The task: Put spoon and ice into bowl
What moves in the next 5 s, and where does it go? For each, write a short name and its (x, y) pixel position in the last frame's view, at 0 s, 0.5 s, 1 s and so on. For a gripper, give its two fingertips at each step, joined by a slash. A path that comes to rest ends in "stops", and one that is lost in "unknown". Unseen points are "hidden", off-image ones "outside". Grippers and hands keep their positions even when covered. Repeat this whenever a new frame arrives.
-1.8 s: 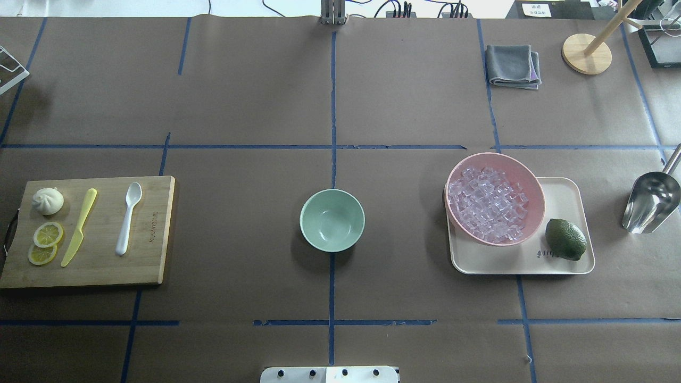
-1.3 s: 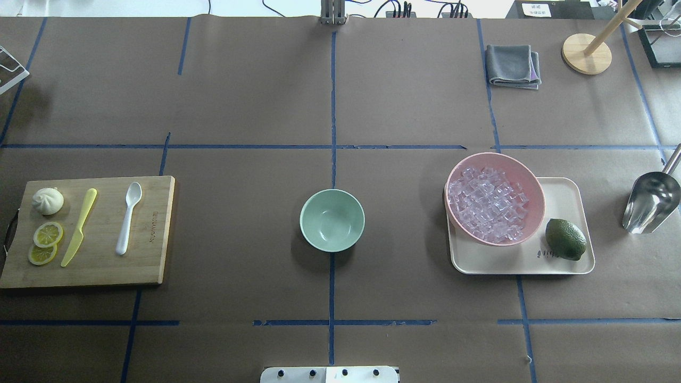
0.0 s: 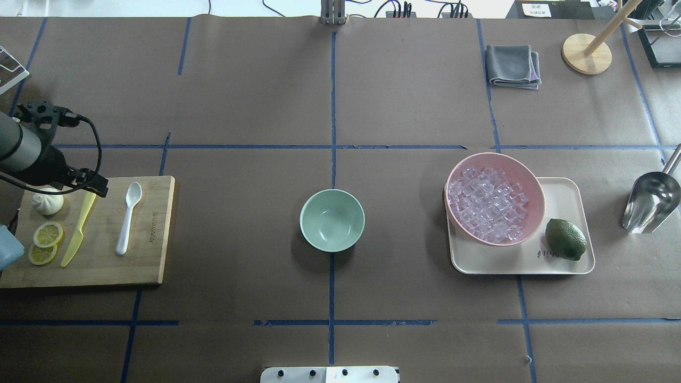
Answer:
white plastic spoon: (129, 216) (129, 216) (129, 216) (128, 216) (129, 216) (147, 217) (201, 220) (261, 236) (309, 239) (324, 235) (328, 232)
robot's left gripper: (63, 184)/(103, 191) (96, 207)/(134, 214) (102, 213)/(140, 220) (110, 220)/(143, 227) (126, 225)/(134, 226) (133, 221)/(140, 223) (192, 225)/(199, 228) (259, 247)/(266, 250) (303, 246)/(310, 250) (313, 240)/(328, 247) (292, 217)/(330, 234)

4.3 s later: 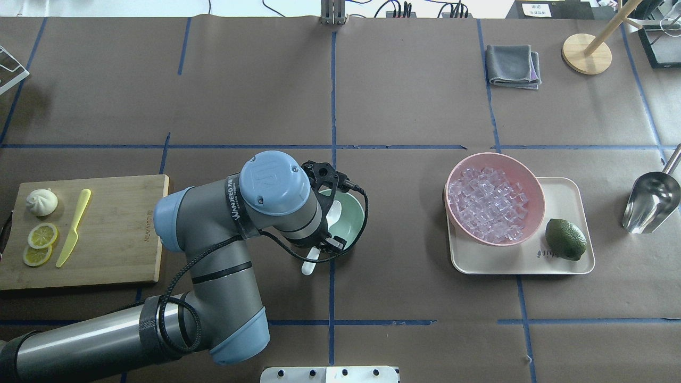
robot's left gripper: (315, 243)/(322, 246) (303, 229)/(334, 243) (258, 203)/(295, 218) (156, 178)/(195, 190) (26, 157)/(68, 164) outside outside stops
robot's right gripper: outside outside outside outside outside outside outside (590, 144)/(627, 138) (494, 160)/(532, 146) (485, 194)/(520, 179) (483, 206)/(514, 192)

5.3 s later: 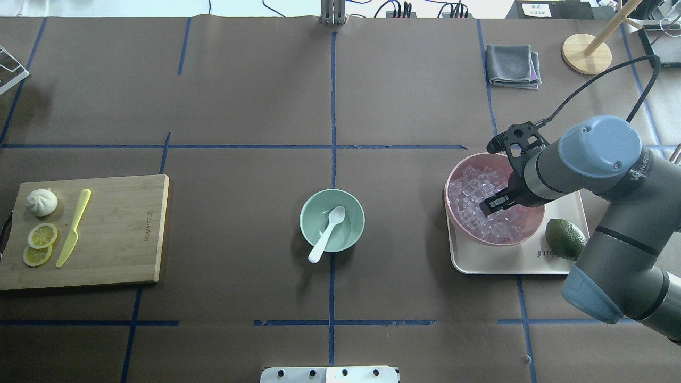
clear ice cube: (493, 211) (493, 211) (490, 209) (468, 199) hidden hidden hidden hidden (336, 235) stops
robot's right gripper: (485, 209)/(512, 197) (494, 211)/(509, 204) (497, 210)/(505, 206) (462, 202)/(472, 201) (386, 206)/(397, 208) (336, 219)/(346, 221) (330, 223)/(340, 226) (311, 215)/(349, 228) (314, 203)/(353, 216) (347, 166)/(388, 177) (441, 124)/(486, 128)

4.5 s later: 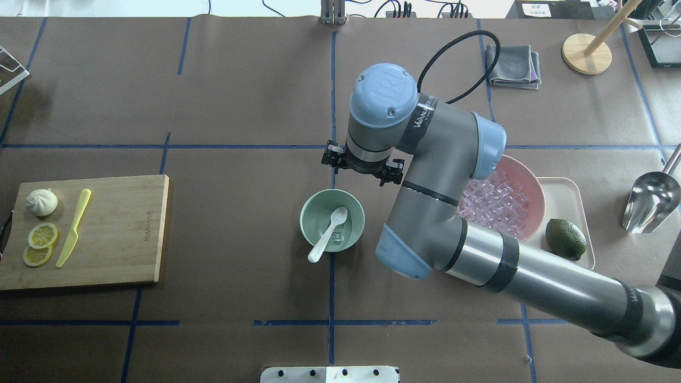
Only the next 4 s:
robot's right gripper: (341, 170)/(382, 181) (430, 127)/(475, 132) (539, 107)/(585, 101) (666, 129)/outside outside outside outside stops

